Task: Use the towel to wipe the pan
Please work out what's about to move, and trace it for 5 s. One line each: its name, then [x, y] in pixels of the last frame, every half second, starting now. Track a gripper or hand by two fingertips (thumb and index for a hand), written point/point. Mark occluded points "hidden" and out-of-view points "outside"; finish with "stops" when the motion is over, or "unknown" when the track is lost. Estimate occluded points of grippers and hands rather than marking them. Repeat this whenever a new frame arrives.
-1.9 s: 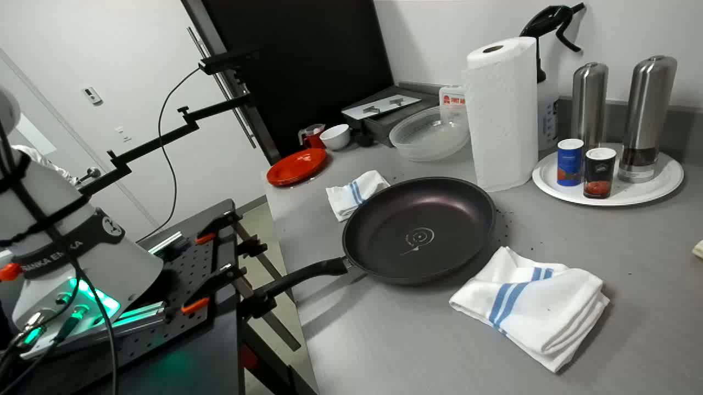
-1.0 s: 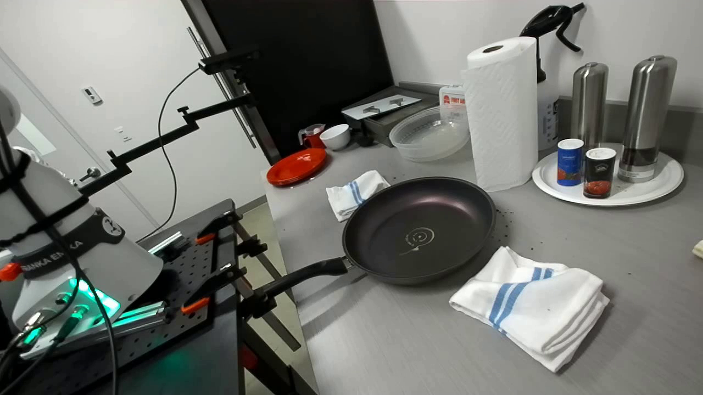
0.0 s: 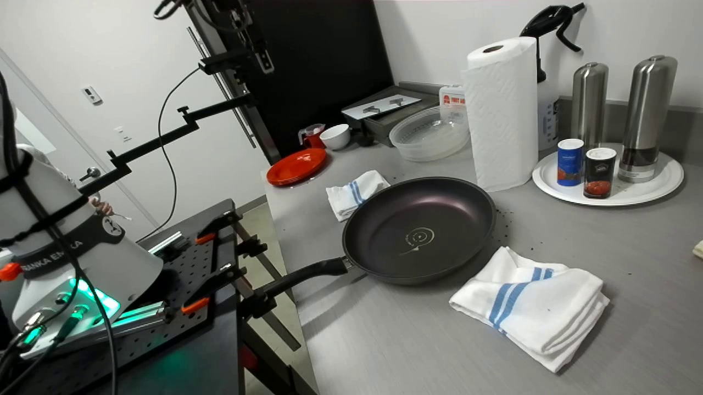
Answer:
human hand on the right: [103, 204]/[112, 212] [121, 212]/[133, 218] [137, 220]/[152, 224] [144, 227]/[157, 227] [147, 231]/[160, 229] [151, 232]/[163, 228] outside outside outside outside outside
gripper: [272, 72]/[264, 67] [299, 118]/[294, 109] [314, 145]/[306, 135] [334, 160]/[319, 151] [354, 169]/[335, 161] [357, 177]/[336, 169] [357, 182]/[335, 176] [365, 186]/[343, 183] [366, 189]/[344, 187] [365, 192]/[343, 191] [364, 195]/[347, 194]

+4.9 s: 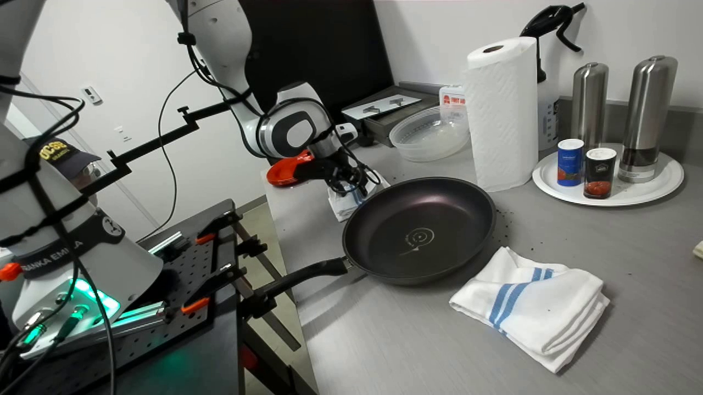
white towel with blue stripes: [358, 195] [359, 195] [359, 195] [357, 190] [354, 182] [349, 156] [343, 130] [343, 146] [348, 176] [360, 191] [377, 196]
gripper: [364, 195]/[345, 194] [362, 195]/[355, 195] [361, 193]/[358, 193] [361, 193]/[359, 193] [355, 178]/[352, 177] [347, 132]/[344, 131] [344, 110]/[342, 108] [348, 135]/[346, 133] [349, 171]/[347, 169] [369, 182]/[366, 180] [380, 189]/[377, 186]

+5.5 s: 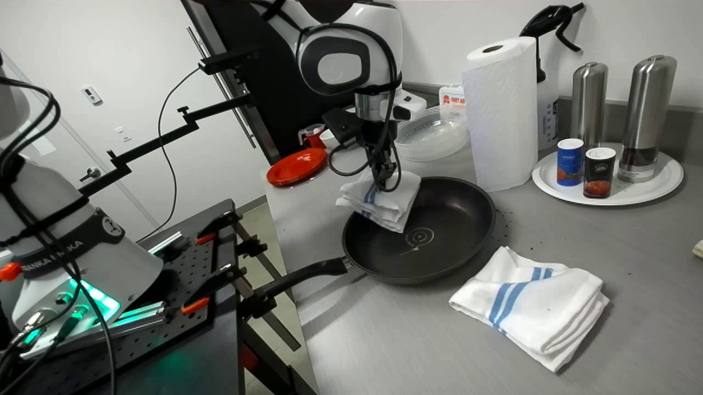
white towel with blue stripes: [380, 199] [383, 204] [381, 207] [379, 210] [376, 215] [382, 220] [403, 226] [428, 236] [445, 240] [476, 218] [514, 185]
gripper: [382, 191]/[380, 189] [386, 199]/[384, 197] [382, 201]/[379, 199] [383, 206]/[380, 204] [377, 213]/[374, 211] [380, 216]/[378, 214] [401, 225]/[398, 224] [426, 238]/[423, 237] [446, 245]/[442, 245] [465, 222]/[461, 222] [508, 171]/[503, 173]

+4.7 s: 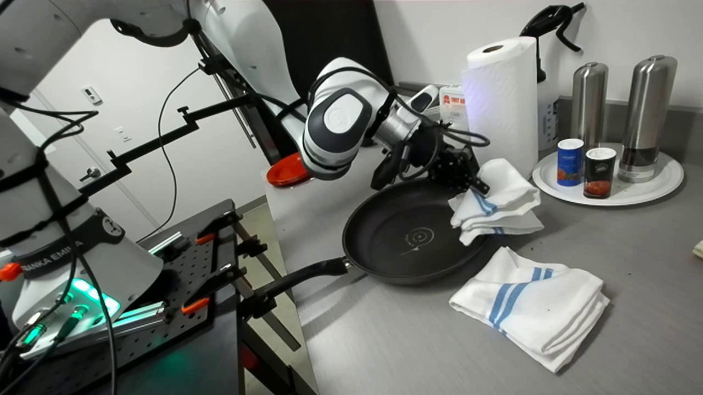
white towel with blue stripes: [495, 202] [509, 171] [431, 143] [348, 122] [319, 132] [329, 158] [349, 177] [362, 184] [368, 189] stops
human hand on the right: outside outside outside outside [151, 212]/[164, 215] [155, 221]/[166, 221] outside outside [142, 228]/[153, 227] [109, 213]/[120, 212] outside
gripper: [485, 194]/[481, 196] [502, 164]/[498, 167] [429, 126]/[426, 128] [345, 105]/[344, 105] [314, 118]/[313, 117] [329, 151]/[328, 150] [352, 173]/[351, 172] [362, 179]/[361, 177] [369, 183]/[367, 178] [359, 175]/[355, 164] [341, 140]/[337, 128]

